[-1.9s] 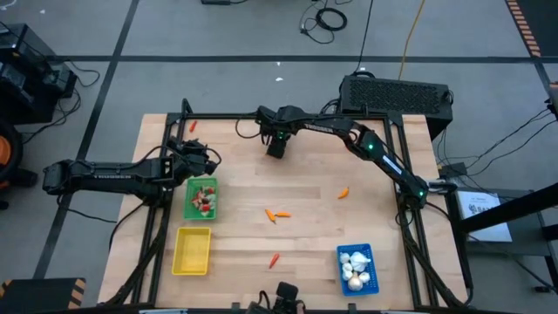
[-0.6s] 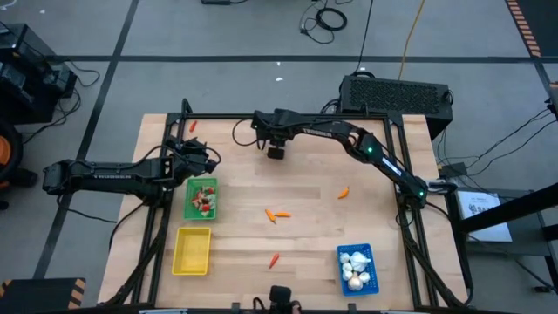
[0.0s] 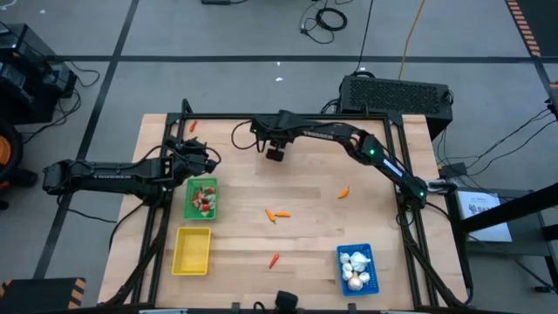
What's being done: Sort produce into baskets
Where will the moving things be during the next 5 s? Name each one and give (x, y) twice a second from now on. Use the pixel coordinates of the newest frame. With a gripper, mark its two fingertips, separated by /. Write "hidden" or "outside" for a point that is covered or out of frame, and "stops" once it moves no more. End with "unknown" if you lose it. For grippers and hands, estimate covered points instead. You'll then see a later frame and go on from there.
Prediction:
pale green strawberry: hidden hidden hidden hidden hidden (283, 140) (283, 140) (283, 140) (282, 140) (274, 146) (237, 174)
robot's right gripper: (279, 139)/(280, 135) (281, 146)/(288, 138) (283, 148)/(291, 140) (299, 147)/(307, 138) (284, 143)/(293, 138) (281, 152)/(290, 147) (280, 153)/(289, 148) (282, 144)/(292, 141) (284, 144)/(288, 143) (281, 141)/(281, 141) (244, 173)/(244, 173)

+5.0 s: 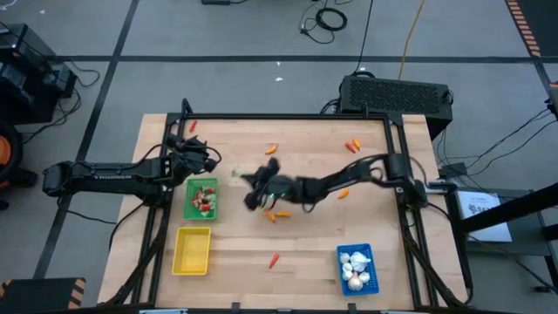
pale green strawberry: (237, 174) (202, 198) (202, 201) (201, 200) (201, 200) hidden hidden (201, 200) stops
robot's left gripper: (198, 135)/(206, 141) (193, 133)/(202, 137) (197, 134)/(205, 139) (207, 141)/(214, 147) (241, 183)/(241, 191) (266, 216)/(264, 226) (275, 211)/(271, 220) (274, 207)/(271, 216) (272, 207)/(269, 216) (271, 210)/(270, 213) (240, 230)/(239, 232)
robot's right gripper: (244, 173)/(244, 173) (207, 197)/(207, 197) (204, 204)/(206, 201) (228, 196)/(229, 188) (297, 188)/(300, 181) (304, 217)/(307, 209) (304, 217)/(307, 210) (302, 218)/(305, 211) stops

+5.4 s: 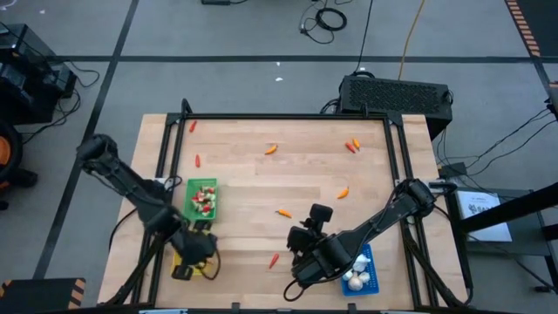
orange chili pepper: (283, 213) (283, 213) (283, 213) (283, 213) (283, 213) (283, 213) (283, 213) (283, 213) (268, 218) hidden hidden
robot's left gripper: (207, 260)/(206, 262) (193, 249)/(192, 251) (193, 243)/(191, 252) (208, 242)/(206, 252) (249, 235)/(246, 245) (273, 216)/(271, 225) (283, 207)/(281, 215) (283, 211)/(282, 217) (267, 217)/(267, 219) (219, 249)/(218, 252) (191, 243)/(191, 245)

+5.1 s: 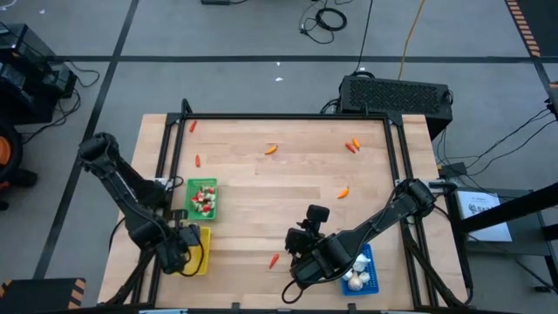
orange chili pepper: (271, 150) (271, 150) (271, 150) (271, 150) (271, 150) (271, 150) (271, 150) (271, 149) (270, 150) (265, 162) (242, 197)
robot's left gripper: (190, 241)/(190, 244) (189, 239)/(189, 244) (199, 234)/(198, 243) (238, 189)/(239, 197) (259, 149)/(263, 155) (264, 147)/(271, 156) (268, 150)/(274, 159) (268, 151)/(273, 156) (268, 153)/(268, 153) (265, 163)/(265, 163) (244, 193)/(244, 193)

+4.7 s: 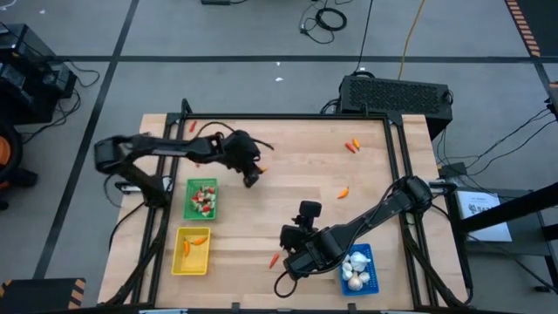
orange chili pepper: (261, 171) (229, 215) hidden hidden (192, 258) stops
robot's left gripper: (261, 172)/(261, 172) (226, 215)/(226, 215) (200, 252)/(200, 252) (186, 259)/(185, 261) (189, 254)/(187, 259) (195, 249)/(192, 255) (203, 241)/(201, 249) (213, 225)/(211, 236) (224, 209)/(223, 220) (229, 204)/(228, 215) (229, 205)/(228, 216)
robot's right gripper: (291, 226)/(293, 218) (288, 227)/(291, 219) (283, 228)/(285, 220) (280, 229)/(282, 221) (280, 229)/(282, 221) (280, 229)/(282, 221) (280, 225)/(282, 218) (291, 200)/(293, 193) (330, 155)/(336, 152) (345, 145)/(351, 143) (346, 151)/(351, 148)

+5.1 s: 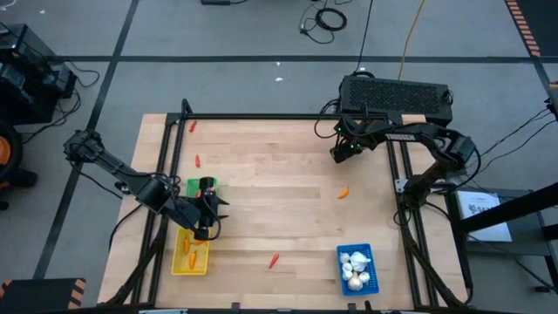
red chili pepper: hidden hidden hidden hidden (293, 177) (272, 219) (269, 212) (267, 206) (266, 203) (266, 201) (266, 199)
robot's left gripper: (229, 204)/(228, 216) (230, 205)/(229, 216) (230, 205)/(229, 216) (232, 204)/(231, 215) (245, 204)/(244, 216) (251, 192)/(251, 201) (259, 200)/(258, 210) (262, 200)/(260, 211) (264, 196)/(262, 207) (264, 190)/(263, 202) (267, 190)/(266, 200)
robot's right gripper: (346, 151)/(351, 149) (348, 154)/(351, 153) (348, 150)/(349, 150) (328, 149)/(328, 149) (289, 181)/(289, 181) (272, 219)/(272, 218) (266, 210)/(266, 209) (266, 208)/(266, 207) (266, 206)/(266, 205) (265, 203)/(266, 203) (266, 201)/(266, 201)

